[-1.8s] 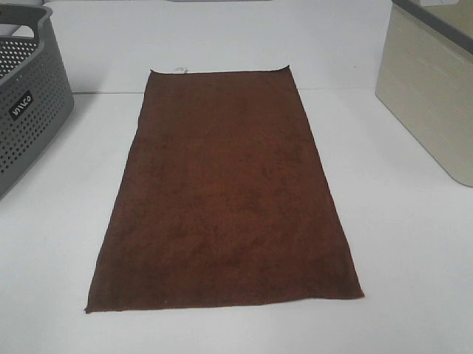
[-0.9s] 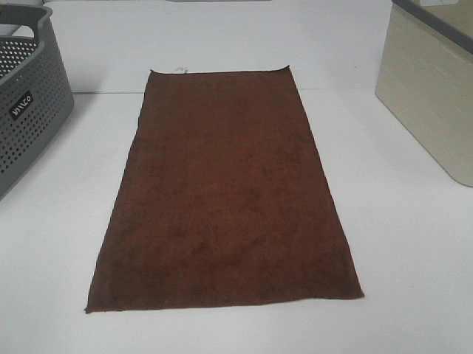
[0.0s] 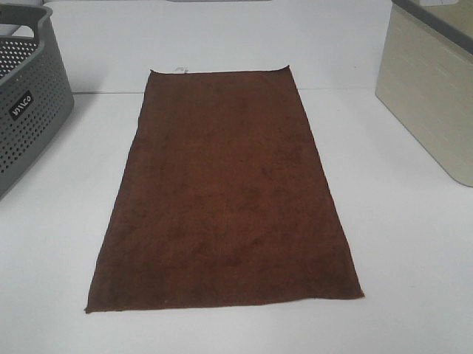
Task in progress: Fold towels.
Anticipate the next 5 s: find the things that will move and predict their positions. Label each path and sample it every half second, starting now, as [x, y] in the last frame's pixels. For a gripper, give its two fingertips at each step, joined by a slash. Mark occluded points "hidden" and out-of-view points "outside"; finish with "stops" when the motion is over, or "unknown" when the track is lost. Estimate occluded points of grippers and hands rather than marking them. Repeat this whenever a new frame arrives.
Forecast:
left gripper: outside outside outside outside outside outside outside [93, 246]/[58, 265] [119, 257]/[89, 276] [132, 259]/[113, 272] [128, 265]/[123, 272]
right gripper: outside outside outside outside outside outside outside [355, 235]/[409, 255] [332, 239]/[375, 260] [309, 250]/[346, 265] [322, 258]/[333, 265]

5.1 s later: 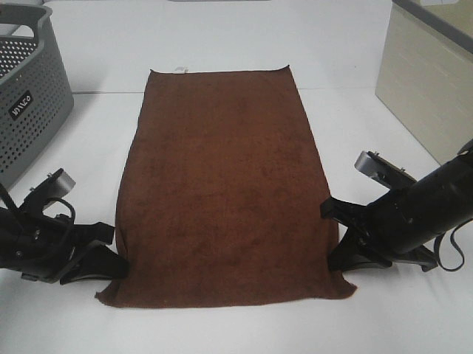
brown towel: [225, 198] [222, 212] [223, 232] [221, 215] [217, 181] [214, 159] [214, 142] [218, 137] [219, 141] stops
left gripper: [127, 267]/[125, 272] [112, 293]/[110, 299] [94, 337]/[92, 338] [104, 293]/[101, 297] [122, 185]/[119, 190] [132, 116]/[129, 120] [141, 85]/[138, 89] [147, 87]/[144, 91] [161, 84]/[133, 95] [163, 102]/[124, 119] [141, 135]/[97, 154]
right gripper: [329, 260]/[331, 265] [344, 275]/[346, 280] [361, 323]/[363, 330] [349, 266]/[351, 272] [318, 172]/[320, 177] [299, 115]/[302, 119] [292, 82]/[295, 86] [295, 81]/[298, 85] [286, 88]/[314, 94] [285, 101]/[323, 109] [293, 112]/[334, 124]

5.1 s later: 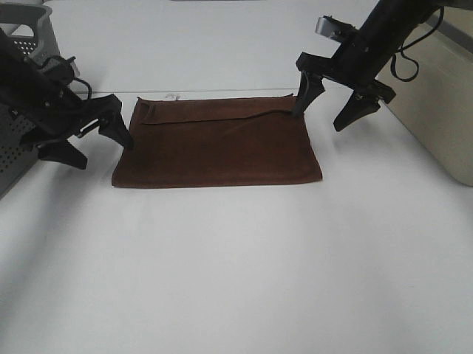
brown towel: [219, 143] [219, 143] [219, 143] [217, 143] [216, 161] [216, 184] [215, 201] [213, 178] [212, 163] [213, 168] [213, 168]
left gripper: [132, 145]/[85, 164] [130, 157]/[83, 173] [149, 159]/[105, 173] [135, 168]/[125, 174] [119, 189]/[116, 194] [103, 213]/[99, 218] [90, 227]/[87, 232] [102, 172]/[99, 177] [113, 137]/[110, 141] [125, 149]/[112, 155] [141, 147]/[97, 162]
right gripper: [296, 114]/[337, 128] [287, 141]/[326, 159] [285, 153]/[322, 169] [293, 159]/[302, 164] [307, 183]/[310, 186] [322, 212]/[326, 216] [334, 230]/[338, 234] [318, 176]/[322, 179] [307, 141]/[311, 143] [301, 151]/[313, 156] [286, 143]/[330, 159]

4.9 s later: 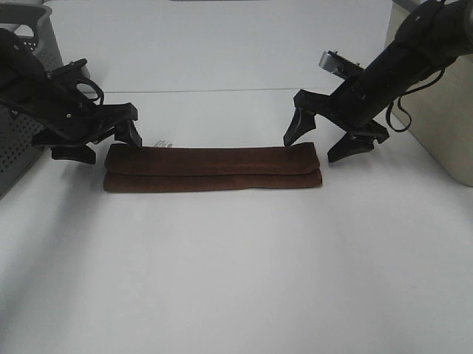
brown towel: [213, 168] [213, 168] [211, 169] [202, 168] [207, 161] [212, 158] [218, 161] [224, 163] stops
left gripper: [140, 145]/[95, 159] [142, 153]/[104, 168] [137, 160]/[121, 169] [129, 149]/[125, 154] [177, 120]/[172, 124] [194, 97]/[182, 101] [178, 82]/[152, 87] [162, 66]/[122, 73] [157, 62]/[112, 69] [154, 61]/[109, 68] [103, 39]/[51, 35]
right gripper: [286, 143]/[330, 159] [286, 141]/[331, 157] [286, 141]/[331, 156] [286, 140]/[331, 156] [288, 121]/[335, 138] [274, 113]/[319, 133] [240, 116]/[281, 141] [206, 119]/[243, 149] [215, 128]/[249, 158] [241, 131]/[275, 159] [282, 99]/[329, 119]

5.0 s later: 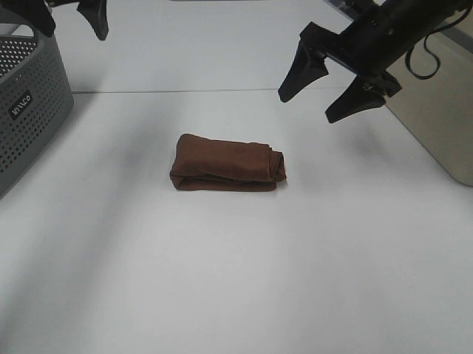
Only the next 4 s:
left gripper: [103, 39]/[51, 35] [33, 37]/[8, 37] outside outside outside outside outside outside outside
right gripper: [282, 99]/[329, 119] [355, 90]/[419, 103] [460, 148]/[472, 170] outside outside outside outside outside outside

